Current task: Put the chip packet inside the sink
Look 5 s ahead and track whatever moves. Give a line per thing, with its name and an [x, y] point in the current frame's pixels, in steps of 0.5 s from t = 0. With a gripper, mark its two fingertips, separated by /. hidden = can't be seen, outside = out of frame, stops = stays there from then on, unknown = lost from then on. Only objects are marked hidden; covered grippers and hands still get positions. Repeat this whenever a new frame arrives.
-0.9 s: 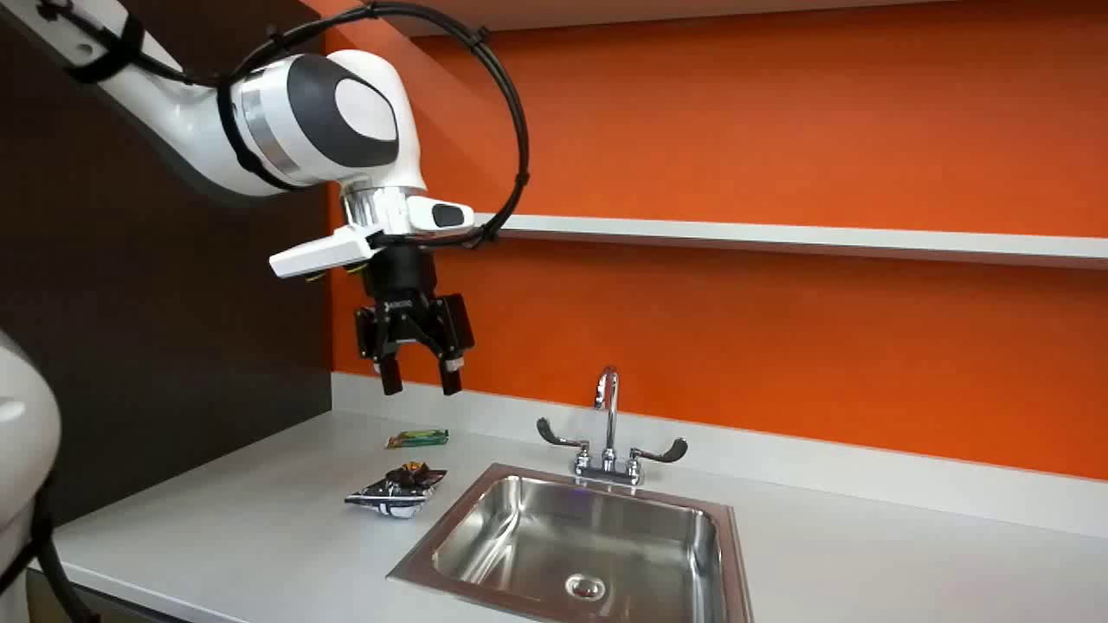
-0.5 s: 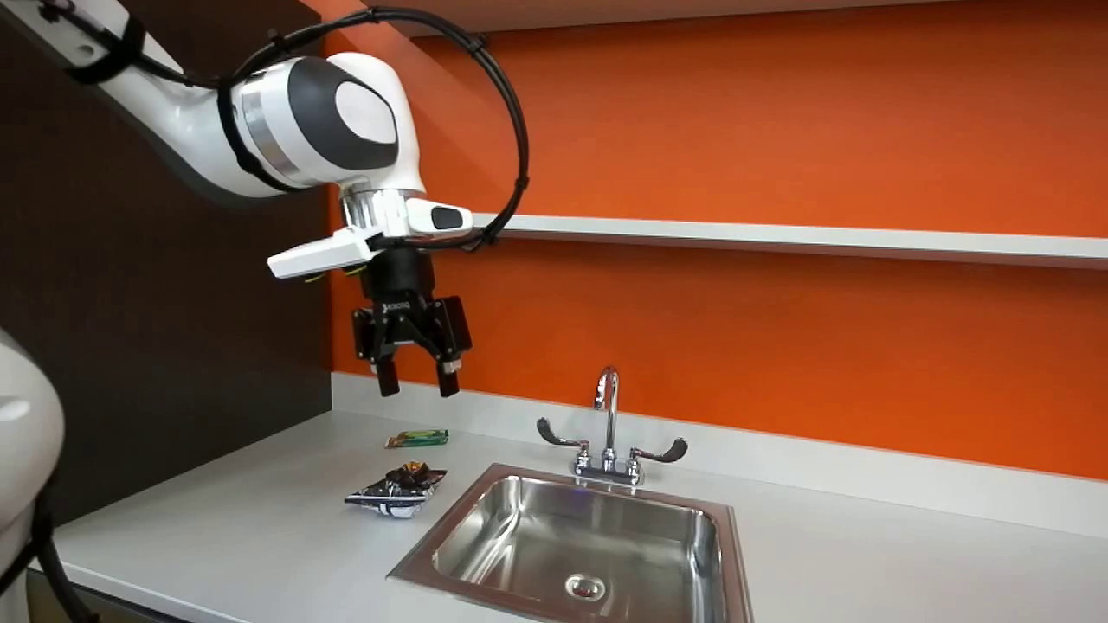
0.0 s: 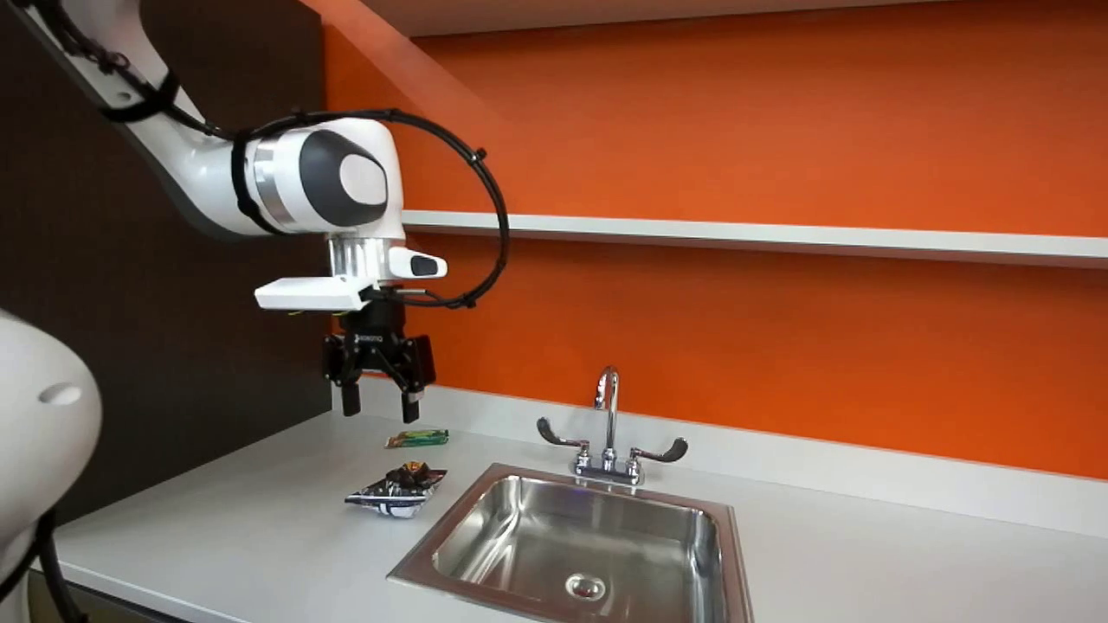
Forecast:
black chip packet: [396, 490] [396, 490] [396, 490] [396, 490] [396, 490] [399, 491] [402, 493] [406, 494] [416, 476] [427, 459] [448, 450]
gripper: [413, 420]/[356, 415] [424, 434]/[372, 429] [435, 451]/[386, 446] [440, 463]/[394, 458] [436, 471]/[390, 466] [431, 479]/[385, 475] [423, 487]/[390, 484] [412, 488]/[407, 488] [416, 483]/[415, 483] [432, 458]/[431, 458] [447, 435]/[446, 435]

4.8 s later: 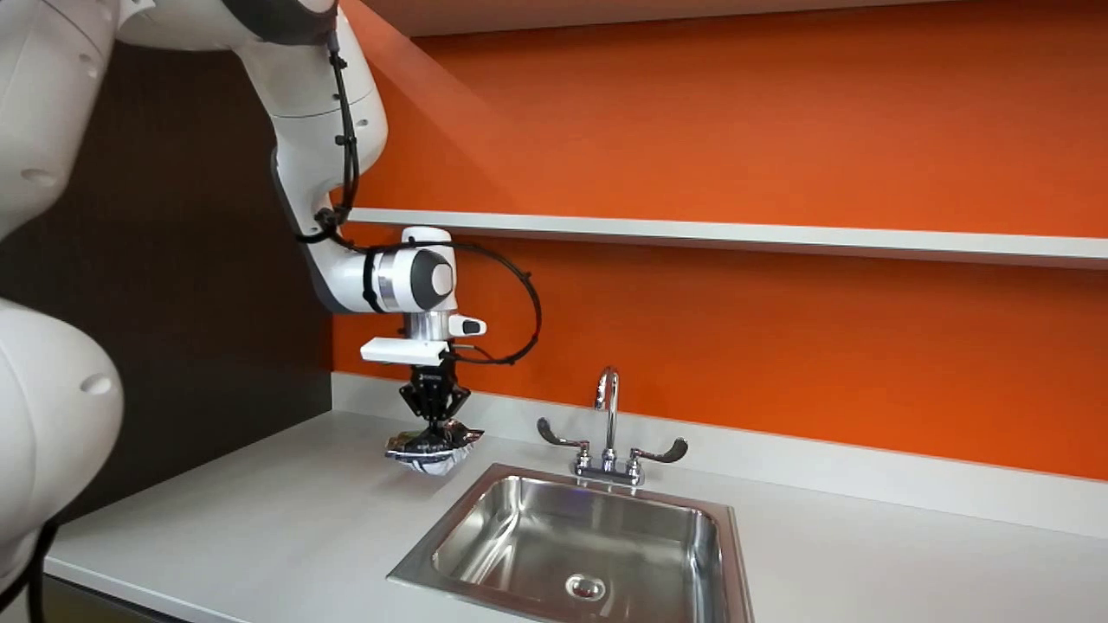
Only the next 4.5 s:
black chip packet: [433, 448] [471, 453] [509, 457] [518, 499] [526, 540] [531, 563] [534, 574] [536, 579] stops
gripper: [439, 440]/[438, 440] [467, 438]/[467, 438] [515, 449]/[514, 449] [527, 488]/[526, 488] [532, 531]/[531, 531] [533, 564]/[532, 564] [533, 573]/[532, 573] [542, 574]/[523, 566] [557, 544]/[515, 527] [533, 530]/[487, 514]

